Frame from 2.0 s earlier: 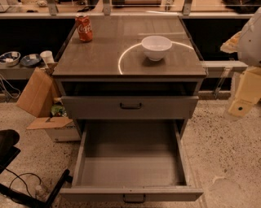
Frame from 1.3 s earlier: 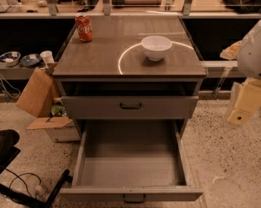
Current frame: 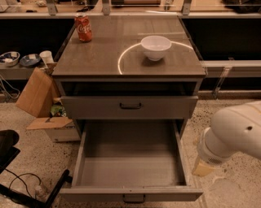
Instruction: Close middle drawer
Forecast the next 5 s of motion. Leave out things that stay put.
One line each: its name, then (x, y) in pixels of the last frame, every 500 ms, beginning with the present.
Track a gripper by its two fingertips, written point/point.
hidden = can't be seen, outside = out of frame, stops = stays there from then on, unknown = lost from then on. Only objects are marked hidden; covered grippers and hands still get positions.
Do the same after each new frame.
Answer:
grey drawer with black handle: (132, 159) (132, 159) (132, 159) (132, 159) (132, 159) (132, 159) (132, 159) (132, 159) (132, 157) (132, 151) (132, 146)
robot gripper: (196, 142)/(195, 174) (195, 153)/(194, 172) (195, 156)/(193, 171) (190, 171)/(187, 181) (186, 195)/(184, 202) (180, 204)/(178, 206) (175, 206)/(174, 206) (172, 204)/(171, 206) (170, 200)/(169, 204) (165, 192)/(165, 197) (160, 184)/(159, 189)

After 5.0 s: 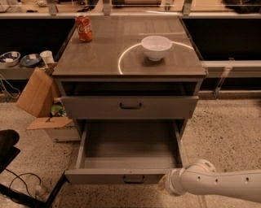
grey drawer with black handle: (132, 146) (131, 145) (130, 141) (131, 137) (130, 132) (130, 129) (131, 126) (130, 124) (131, 122) stops
robot gripper: (160, 184)/(159, 189) (157, 182)/(156, 186) (156, 177)/(155, 181) (156, 171)/(156, 174) (156, 163)/(155, 167) (157, 159)/(157, 162) (159, 154)/(159, 158) (160, 151)/(159, 154) (160, 147)/(160, 151) stops

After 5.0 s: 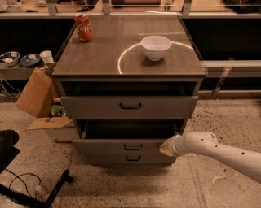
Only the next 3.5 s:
grey drawer with black handle: (131, 122) (131, 120) (131, 115) stops
robot gripper: (161, 147)/(160, 151) (162, 143)/(159, 157) (167, 134)/(159, 167) (163, 139)/(158, 157) (159, 144)/(159, 147) (159, 139)/(159, 143) (161, 143)/(160, 147) (172, 156)/(172, 161)

